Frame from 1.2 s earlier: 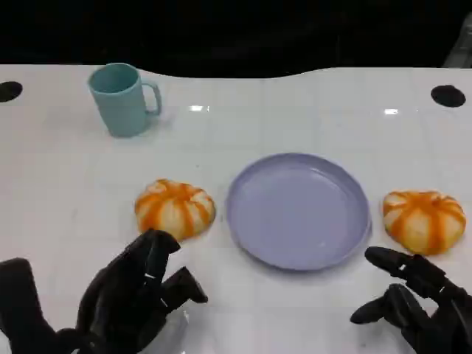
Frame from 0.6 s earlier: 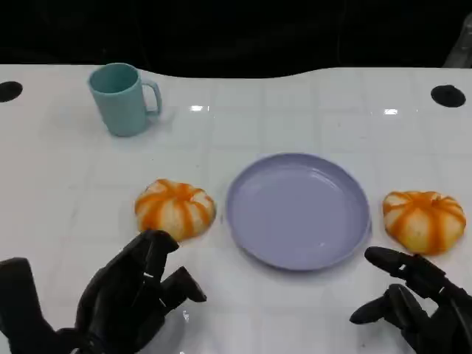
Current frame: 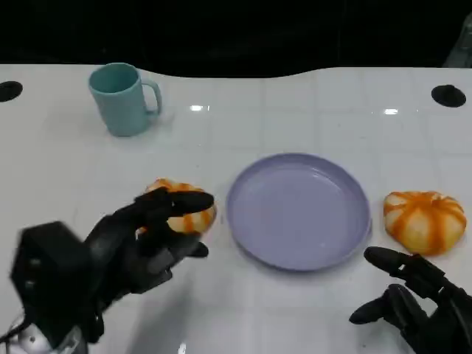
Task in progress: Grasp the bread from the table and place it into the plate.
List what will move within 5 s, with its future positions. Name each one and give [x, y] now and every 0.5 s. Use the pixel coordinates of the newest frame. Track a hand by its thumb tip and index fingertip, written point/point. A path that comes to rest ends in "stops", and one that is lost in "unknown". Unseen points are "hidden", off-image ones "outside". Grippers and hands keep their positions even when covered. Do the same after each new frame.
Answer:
orange striped bread roll: [175, 209] [175, 209] [175, 209] [174, 204] [180, 190] [195, 154] [254, 144] [302, 164] [298, 187] [283, 211] [285, 215]
left robot hand: [205, 251]/[211, 200] [183, 238]/[198, 163] [174, 234]/[191, 174] [168, 229]/[184, 186] [173, 214]/[187, 175] [192, 181]/[200, 140] [248, 170]/[258, 127] [289, 188]/[307, 148] [286, 199]/[312, 163] [289, 187]/[316, 134] [289, 165]/[300, 111]

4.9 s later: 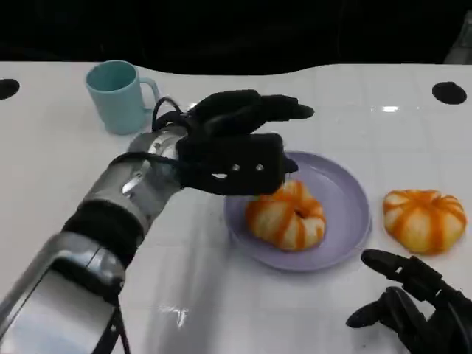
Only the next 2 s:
left robot hand: [296, 167]/[311, 112] [260, 154]/[253, 105] [237, 187]/[215, 130] [208, 264]/[176, 210] [201, 292]/[169, 239]

